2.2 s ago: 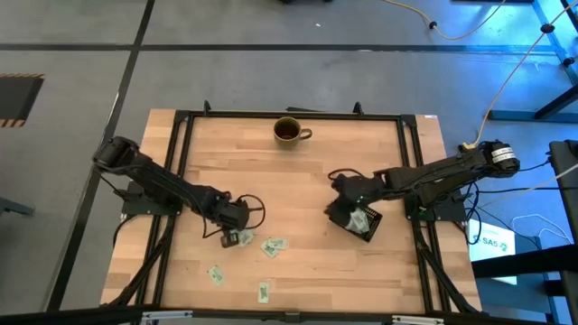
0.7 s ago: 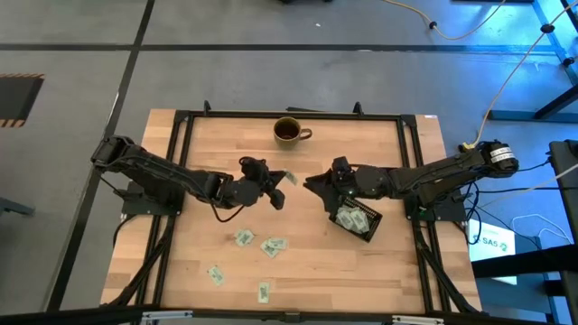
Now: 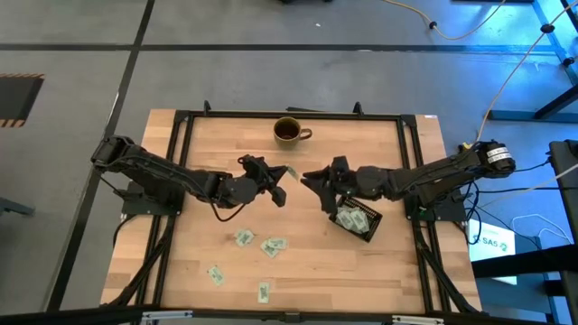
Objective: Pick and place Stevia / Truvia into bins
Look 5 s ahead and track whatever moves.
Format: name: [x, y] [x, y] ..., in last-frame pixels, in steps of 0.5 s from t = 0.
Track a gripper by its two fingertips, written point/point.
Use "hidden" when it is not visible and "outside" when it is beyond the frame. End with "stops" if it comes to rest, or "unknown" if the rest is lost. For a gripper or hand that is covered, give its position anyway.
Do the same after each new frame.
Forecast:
green and white sweetener packet: [293, 173] [299, 173] [301, 174] [307, 179] hidden hidden hidden hidden hidden [359, 221] [356, 218]
green and white sweetener packet: [245, 238] [245, 238] [245, 238] [245, 238] [245, 238] [245, 238] hidden hidden hidden hidden [285, 194]
robot's left gripper: [287, 167]/[287, 167] [293, 167]/[293, 167] [294, 169]/[294, 169] [283, 180]/[286, 185] [278, 214]/[279, 219] [270, 229]/[271, 233] [254, 228]/[254, 233] [247, 237]/[247, 241] [248, 237]/[248, 238] [257, 229]/[257, 229] [285, 188]/[286, 188]
robot's right gripper: [301, 181]/[303, 176] [299, 181]/[302, 175] [301, 177]/[301, 177] [316, 190]/[316, 190] [354, 218]/[354, 218] [354, 224]/[354, 224] [361, 219]/[365, 215] [358, 219]/[362, 214] [357, 220]/[362, 214] [341, 211]/[345, 206] [308, 201]/[310, 193]

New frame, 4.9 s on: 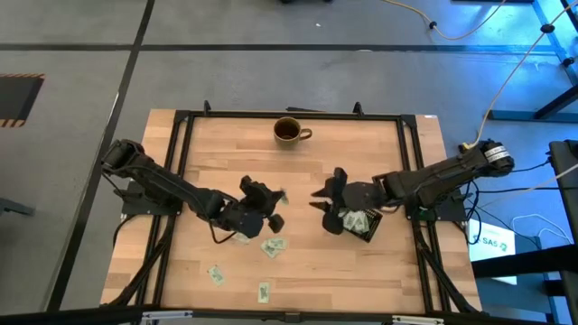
green and white sweetener packet: [284, 196] [290, 186] [294, 180] [294, 180] [299, 180] hidden hidden hidden hidden hidden hidden
robot's left gripper: [283, 193]/[283, 193] [290, 177]/[290, 177] [292, 176]/[292, 176] [292, 177]/[293, 177] [287, 175]/[291, 180] [276, 216]/[277, 221] [268, 230]/[269, 234] [262, 229]/[263, 232] [248, 226]/[249, 231] [236, 234]/[237, 239] [234, 236]/[235, 240]
robot's right gripper: [311, 206]/[312, 199] [301, 200]/[303, 192] [294, 190]/[297, 182] [295, 183]/[296, 181] [300, 183]/[300, 183] [346, 213]/[346, 213] [351, 222]/[351, 222] [352, 220]/[352, 219] [351, 218]/[352, 217] stops

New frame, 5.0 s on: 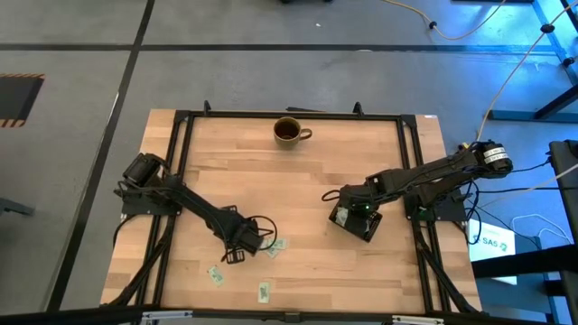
green and white sweetener packet: hidden hidden hidden [296, 211] [302, 203] [311, 203] [322, 209] [334, 215] hidden hidden hidden
robot's left gripper: [234, 236]/[235, 240] [235, 238]/[235, 238] [263, 235]/[263, 235] [297, 214]/[297, 214] [303, 205]/[303, 205] [303, 204]/[303, 204] [303, 204]/[303, 205] [289, 218]/[290, 222] [288, 222]/[289, 227] [286, 230]/[287, 236] [284, 233]/[284, 240]
robot's right gripper: [352, 220]/[355, 214] [350, 215]/[353, 209] [325, 210]/[329, 205] [306, 205]/[309, 200] [304, 203]/[308, 198] [306, 204]/[308, 201] [307, 203]/[307, 203] [331, 215]/[331, 215] [354, 221]/[354, 221] stops

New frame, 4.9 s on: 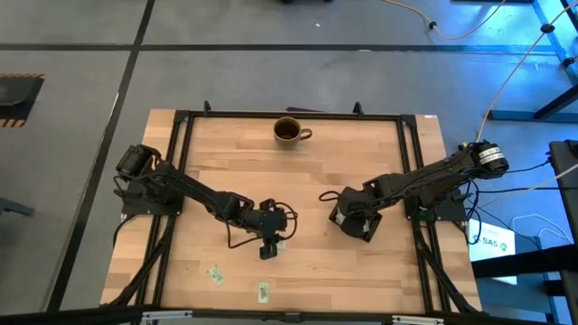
green and white sweetener packet: [277, 243] [275, 243] [275, 243] [278, 243] hidden [287, 227] [307, 212] [312, 202] [321, 204] [330, 208] hidden
robot's left gripper: [285, 232]/[286, 239] [276, 240]/[276, 246] [271, 238]/[271, 242] [269, 241]/[269, 243] [269, 241]/[269, 241] [284, 232]/[284, 232] [306, 211]/[306, 211] [307, 201]/[307, 201] [307, 202]/[307, 202] [297, 214]/[298, 218] [294, 221]/[295, 225]
robot's right gripper: [351, 223]/[355, 218] [348, 221]/[352, 215] [347, 221]/[351, 215] [347, 220]/[351, 215] [344, 214]/[348, 209] [322, 213]/[326, 209] [317, 208]/[320, 204] [316, 205]/[319, 200] [317, 202]/[318, 200] [334, 212]/[334, 212] [352, 217]/[352, 217]

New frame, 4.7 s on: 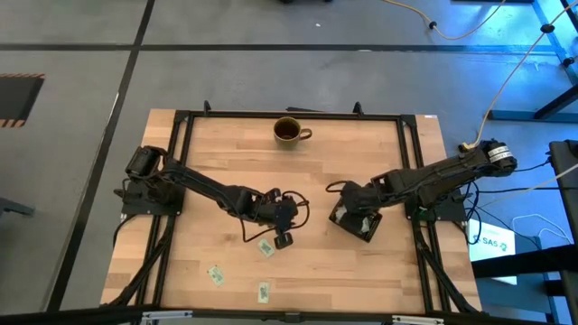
green and white sweetener packet: [266, 247] [266, 247] hidden hidden hidden [276, 240] [292, 223] [307, 207] [316, 201] [317, 201] [334, 208]
robot's left gripper: [294, 219]/[295, 223] [291, 226]/[292, 230] [274, 239]/[274, 244] [262, 242]/[262, 246] [261, 242]/[261, 246] [260, 244]/[260, 244] [274, 233]/[274, 233] [302, 210]/[302, 210] [310, 199]/[310, 200] [308, 199]/[309, 202] [282, 215]/[283, 220]
robot's right gripper: [346, 217]/[347, 217] [354, 218]/[354, 218] [355, 218]/[357, 216] [353, 217]/[357, 212] [352, 217]/[356, 212] [352, 217]/[356, 212] [335, 210]/[339, 206] [319, 208]/[322, 204] [317, 205]/[320, 202] [320, 204]/[320, 204] [348, 224]/[348, 224]

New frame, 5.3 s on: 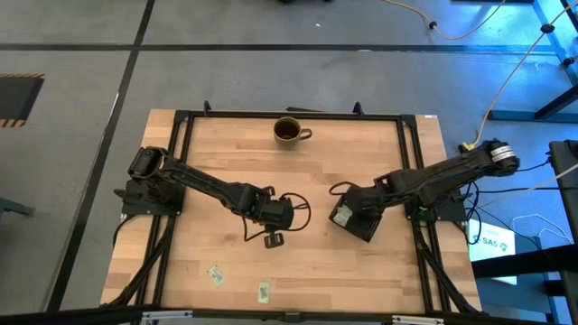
green and white sweetener packet: [216, 274] hidden hidden hidden hidden hidden hidden hidden [302, 207] stops
robot's left gripper: [281, 218]/[281, 223] [260, 236]/[260, 241] [225, 263]/[222, 269] [216, 271]/[214, 276] [216, 267]/[215, 270] [216, 267]/[216, 267] [249, 254]/[249, 254] [285, 220]/[285, 220] [303, 201]/[303, 201] [302, 198]/[302, 198] [306, 195]/[306, 195]
robot's right gripper: [355, 223]/[355, 223] [354, 222]/[354, 222] [353, 223]/[355, 221] [351, 223]/[352, 221] [350, 221]/[352, 219] [350, 221]/[351, 219] [347, 222]/[349, 220] [323, 218]/[328, 213] [306, 209]/[309, 205] [305, 200]/[310, 198] [305, 200]/[309, 199]

